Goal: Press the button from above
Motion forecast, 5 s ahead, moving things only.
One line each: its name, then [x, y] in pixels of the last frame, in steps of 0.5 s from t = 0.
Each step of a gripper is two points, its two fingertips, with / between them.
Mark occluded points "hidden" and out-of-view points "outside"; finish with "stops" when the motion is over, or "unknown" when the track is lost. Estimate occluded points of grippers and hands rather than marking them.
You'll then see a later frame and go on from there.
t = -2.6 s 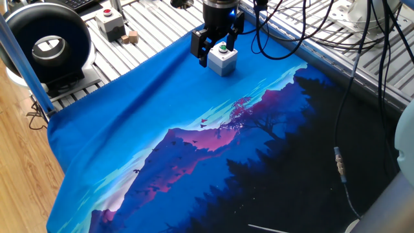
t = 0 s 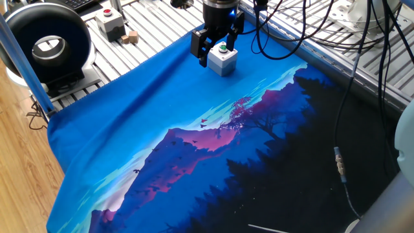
gripper: [205, 64]/[229, 51] [205, 64]/[229, 51] [205, 64]/[229, 51] [205, 53]/[205, 52] [196, 45]/[196, 45] [198, 48]/[198, 48] [199, 57]/[200, 57] [203, 60]/[203, 60] [201, 60]/[201, 60] stops

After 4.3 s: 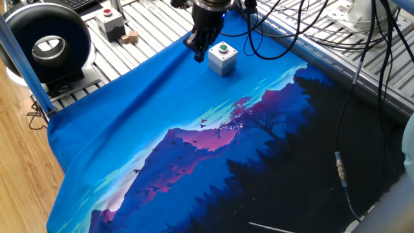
gripper: [199, 60]/[199, 60] [202, 58]/[202, 58] [199, 55]/[199, 55] [199, 55]/[199, 55] [203, 52]/[203, 51] [206, 35]/[206, 35] [211, 32]/[211, 32] [209, 31]/[210, 29] [214, 33]/[220, 26] [219, 39]/[226, 25] [216, 39]/[223, 24]

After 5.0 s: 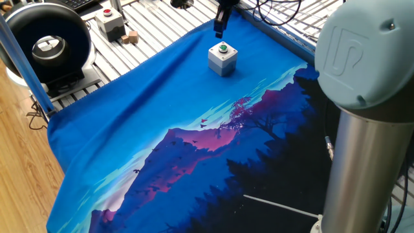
gripper: [217, 39]/[224, 24] [215, 43]/[223, 27] [215, 52]/[223, 37] [215, 57]/[223, 42] [213, 58]/[221, 43] [214, 60]/[222, 46] stops

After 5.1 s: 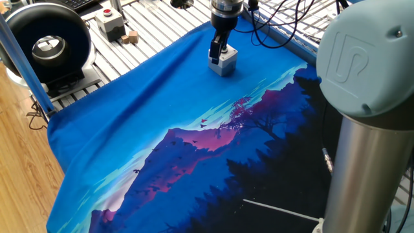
gripper: [215, 62]/[223, 48] [216, 63]/[223, 49] [215, 63]/[223, 49] [214, 61]/[222, 47] [217, 61]/[225, 48] [223, 62]/[230, 48] [221, 60]/[228, 45] [226, 60]/[232, 44] [224, 58]/[229, 42] [225, 56]/[229, 38] [220, 58]/[224, 41]

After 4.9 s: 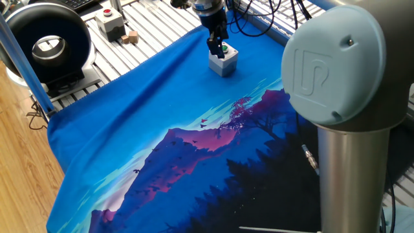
gripper: [222, 57]/[226, 40] [219, 59]/[223, 42] [221, 62]/[225, 46] [222, 65]/[226, 48] [223, 64]/[227, 48] [223, 65]/[226, 48] stops

